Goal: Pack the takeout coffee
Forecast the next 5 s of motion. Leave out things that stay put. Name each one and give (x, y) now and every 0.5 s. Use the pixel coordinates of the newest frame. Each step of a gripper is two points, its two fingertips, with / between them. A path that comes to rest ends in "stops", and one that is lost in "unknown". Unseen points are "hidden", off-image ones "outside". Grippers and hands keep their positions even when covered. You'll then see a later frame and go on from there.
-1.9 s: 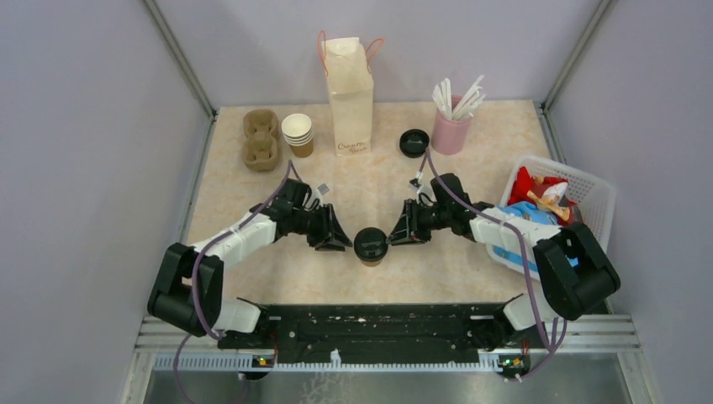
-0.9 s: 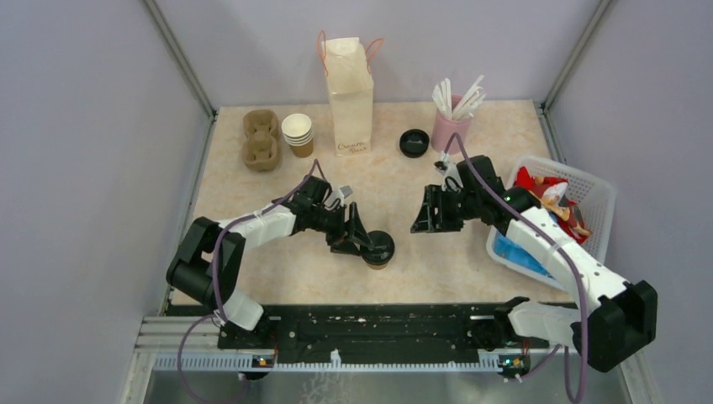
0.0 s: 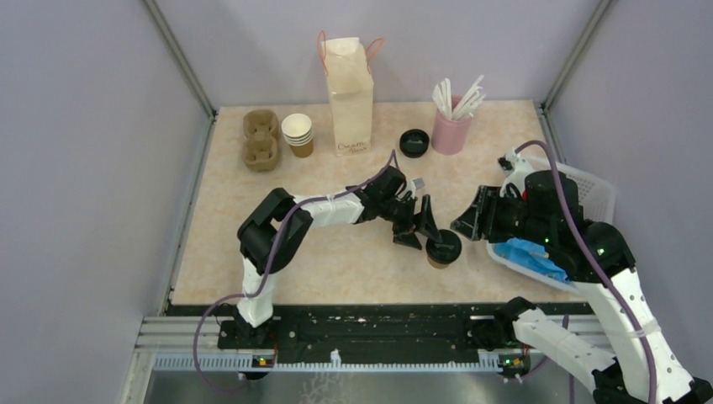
brown pulp cup carrier: (261, 138) (261, 138) (261, 138) (261, 138) (260, 138) (260, 138) (258, 141) (255, 145) (252, 150) (262, 155) (268, 155)
brown pulp cup carrier: (261, 142) (261, 142) (261, 142) (261, 142) (260, 142) (260, 142) (258, 144) (255, 148) (252, 154) (262, 158) (268, 158)
robot's left gripper: (422, 246)/(441, 239) (367, 176)/(390, 172) (260, 129)/(281, 122) (269, 150)/(280, 146) (272, 147)/(277, 144) (271, 146)/(275, 144) (268, 146)/(272, 143) (264, 149)/(267, 147) (261, 155)/(265, 153) (266, 148)/(269, 148) (267, 140)/(267, 140)
robot's right gripper: (452, 223)/(468, 223) (443, 216)/(459, 215) (426, 207)/(441, 206) (415, 187)/(430, 186) (419, 183)/(433, 181) (418, 183)/(432, 182) stops

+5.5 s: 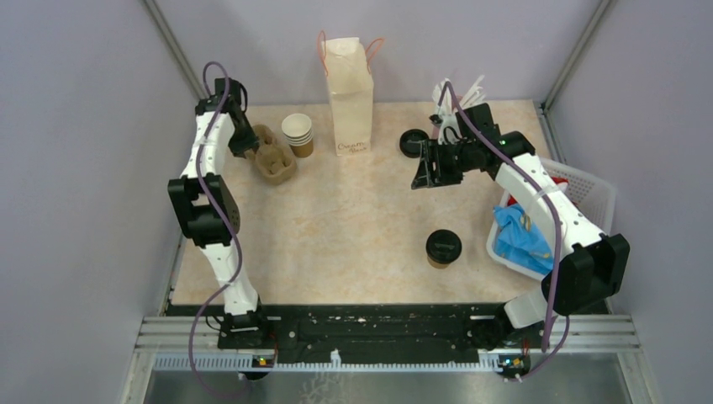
robot's left gripper: (247, 157)/(255, 153) (255, 163)/(259, 162) (255, 162)/(258, 161) (255, 164)/(258, 162) (256, 163)/(257, 163) (253, 163)/(254, 163) (253, 165)/(253, 165) (249, 171)/(258, 166) (278, 164)/(300, 168) (282, 178)/(293, 187) (283, 172)/(290, 178)

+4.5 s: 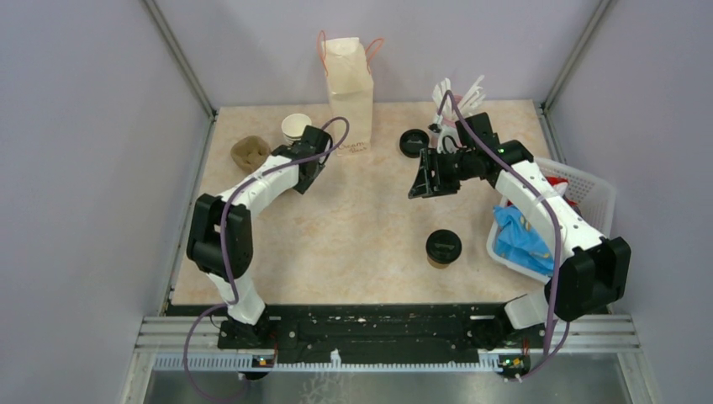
robot's left gripper: (282, 177)/(293, 186) (283, 172)/(290, 178) (283, 170)/(289, 176) (282, 173)/(288, 178) (279, 169)/(283, 172) (274, 169)/(276, 171) (269, 159)/(274, 163) (267, 161)/(274, 165) (271, 170)/(279, 176) stops

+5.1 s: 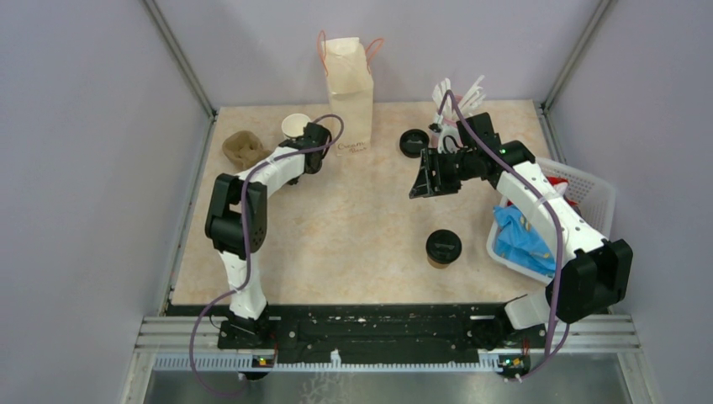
robot's left gripper: (267, 171)/(275, 177) (267, 171)/(272, 175) (264, 167)/(269, 171) (258, 160)/(265, 165) (249, 156)/(262, 164) (245, 162)/(262, 157) (265, 164)/(276, 158) (267, 166)/(277, 161) (268, 166)/(280, 161) (273, 162)/(277, 161) (275, 159)/(275, 159)

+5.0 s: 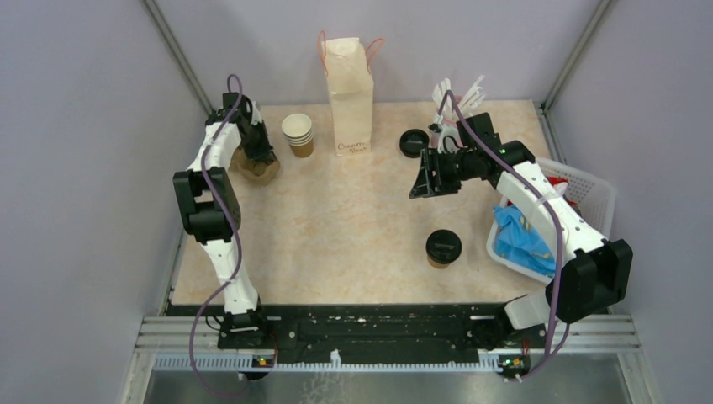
brown pulp cup carrier: (251, 158) (248, 158) (251, 158) (257, 160) (248, 168) (255, 170) (262, 173) (268, 175) (273, 176) stops
brown pulp cup carrier: (251, 162) (250, 162) (252, 161) (257, 164) (248, 171) (252, 174) (256, 178) stops
robot's left gripper: (275, 159)/(275, 159) (271, 154)/(271, 154) (263, 147)/(263, 147) (254, 139)/(254, 139) (261, 152)/(261, 152) (250, 137)/(250, 137) (273, 117)/(273, 117) (287, 160)/(287, 160) (306, 172)/(306, 172) stops
robot's right gripper: (411, 195)/(422, 194) (411, 195)/(422, 195) (411, 195)/(422, 195) (411, 195)/(422, 195) (410, 195)/(422, 194) (409, 195)/(421, 194) (407, 193)/(418, 193) (368, 197)/(385, 194) (304, 189)/(319, 183) (299, 187)/(308, 183) (302, 191)/(309, 188)

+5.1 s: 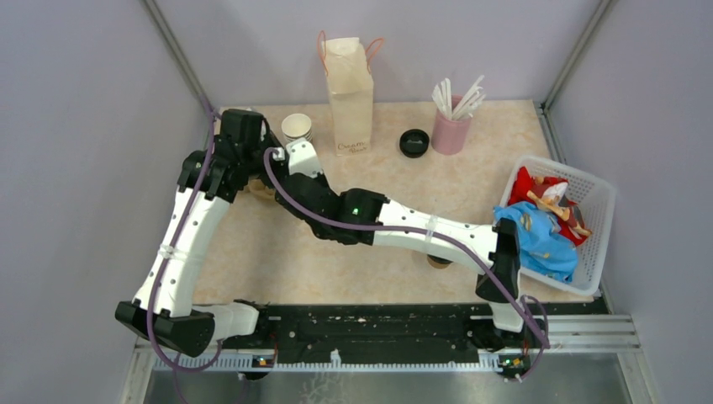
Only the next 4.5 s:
brown pulp cup carrier: (278, 179) (326, 202) (364, 191) (397, 179) (414, 175) (425, 162) (434, 146) (429, 139) (416, 140) (417, 138)
paper bag with orange handles: (350, 97) (350, 97) (350, 97) (350, 97) (346, 100) (341, 146) (328, 188) (316, 195) (318, 196) (316, 189)
robot's left gripper: (305, 171)/(305, 171) (296, 167)/(321, 149) (316, 121)/(342, 111) (307, 70)/(328, 62) (321, 65)/(321, 65) (327, 96)/(327, 96) (326, 140)/(326, 140) (274, 154)/(292, 149) (269, 170)/(298, 159) (287, 159)/(290, 158)
robot's right gripper: (305, 191)/(309, 189) (337, 194)/(337, 194) (422, 163)/(423, 163) (432, 169)/(433, 169) (438, 169)/(439, 169) (459, 159)/(460, 159) (473, 141)/(474, 141) (468, 136)/(469, 136) (452, 138)/(452, 138) (454, 136)/(454, 135)

